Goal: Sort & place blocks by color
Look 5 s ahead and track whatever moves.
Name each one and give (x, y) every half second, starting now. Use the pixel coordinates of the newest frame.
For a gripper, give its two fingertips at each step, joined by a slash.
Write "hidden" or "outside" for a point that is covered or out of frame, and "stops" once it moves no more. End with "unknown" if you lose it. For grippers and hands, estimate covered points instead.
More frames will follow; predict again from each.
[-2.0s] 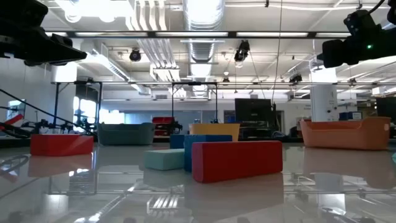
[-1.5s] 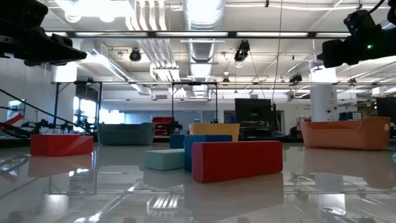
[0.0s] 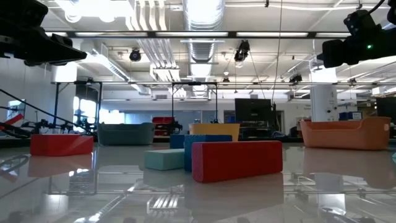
robot's left gripper: (83, 62)/(81, 62) (83, 62)/(81, 62) (83, 62)/(81, 62) (84, 62)/(81, 62) (88, 42)/(85, 41) (89, 13)/(87, 11) outside stops
robot's right gripper: (314, 65)/(314, 65) (314, 65)/(314, 65) (314, 65)/(314, 65) (314, 65)/(314, 65) (307, 66)/(307, 66) (308, 73)/(308, 73) (304, 23)/(304, 23) (287, 28)/(287, 28) (258, 38)/(258, 38) (229, 44)/(229, 44) (209, 58)/(209, 58)

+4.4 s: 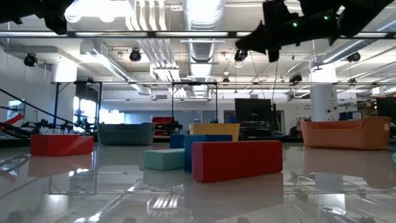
blue rectangular block: (184, 142) (184, 142) (184, 142) (184, 142) (184, 142) (183, 142) (183, 141) (218, 105) (294, 99) (333, 113) hidden
robot's right gripper: (234, 43)/(234, 43) (211, 53)/(211, 53) (202, 84)/(202, 84) (186, 102)/(191, 103) (185, 130)/(191, 129) (183, 142)/(189, 141) (184, 139)/(188, 139) (223, 105)/(226, 106) (297, 99)/(302, 100) (334, 113)/(340, 113) (335, 118)/(343, 118)

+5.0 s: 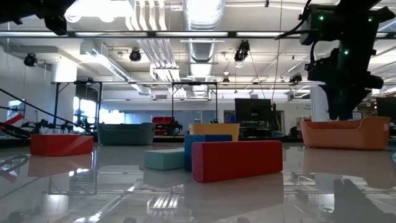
robot's left gripper: outside outside (104, 3)/outside (124, 24)/(123, 20) (101, 70)/(101, 70) (21, 96)/(21, 96) (42, 113)/(26, 113) (53, 126)/(34, 131) (63, 131)/(45, 138) (58, 140)/(39, 149) (53, 141)/(43, 146)
robot's right gripper: (335, 118)/(343, 118) (285, 89)/(290, 90) (250, 53)/(252, 54) (237, 17)/(237, 18) (237, 20)/(237, 20) (237, 19)/(238, 19) (237, 20)/(238, 21) stops

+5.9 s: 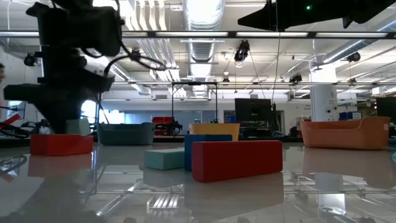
mint green block: (74, 128) (110, 100) (136, 99) hidden hidden hidden hidden hidden hidden hidden hidden
robot's left gripper: (71, 129)/(62, 133) (107, 101)/(104, 104) (133, 101)/(133, 103) (134, 123)/(133, 125) (134, 122)/(133, 125) (143, 96)/(146, 97) (165, 58)/(168, 50) (158, 55)/(159, 41) (157, 60)/(158, 48) (157, 74)/(158, 63) (156, 76)/(159, 67)
robot's right gripper: (237, 23)/(238, 23) (241, 21)/(241, 21) (246, 22)/(246, 22) (246, 25)/(247, 25) (246, 25)/(247, 25) (246, 25)/(246, 25) (252, 28)/(252, 29) (243, 34)/(243, 36) (234, 48)/(234, 49) (222, 56)/(222, 58) (220, 70)/(223, 74)

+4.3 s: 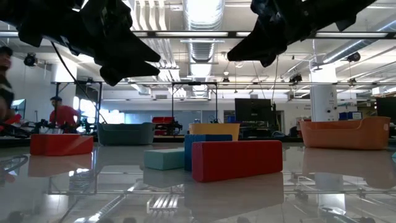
robot's left gripper: (158, 72)/(158, 61) (157, 75)/(157, 65) (155, 78)/(158, 70) (147, 82)/(149, 75) (147, 83)/(149, 75) (147, 83)/(149, 75) (147, 83)/(149, 75) (147, 83)/(149, 75) (147, 83)/(149, 75) (148, 57)/(150, 50) (141, 40)/(144, 34)
robot's right gripper: (228, 57)/(228, 59) (221, 61)/(223, 66) (220, 93)/(223, 94) (191, 52)/(197, 53) (187, 33)/(189, 33) (205, 56)/(205, 56) (202, 58)/(202, 58) (216, 74)/(216, 74) (219, 93)/(219, 93) (217, 99)/(218, 99) (218, 115)/(216, 115)

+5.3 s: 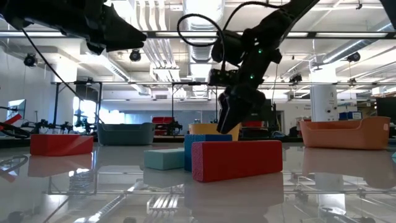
robot's left gripper: (142, 44)/(145, 39) (142, 44)/(145, 39) (142, 44)/(145, 39) (142, 45)/(145, 39) (142, 45)/(145, 40) (142, 45)/(145, 39) (142, 46)/(145, 39) (146, 64)/(147, 53) (119, 105)/(119, 101) (170, 96)/(170, 94) (99, 121)/(88, 122)
robot's right gripper: (223, 133)/(219, 131) (217, 150)/(212, 148) (211, 145)/(209, 145) (227, 115)/(227, 116) (313, 102)/(317, 101) (326, 115)/(332, 112) (310, 104)/(316, 102) (264, 79)/(267, 82) (251, 67)/(253, 71) (256, 81)/(257, 84) (249, 75)/(250, 78)

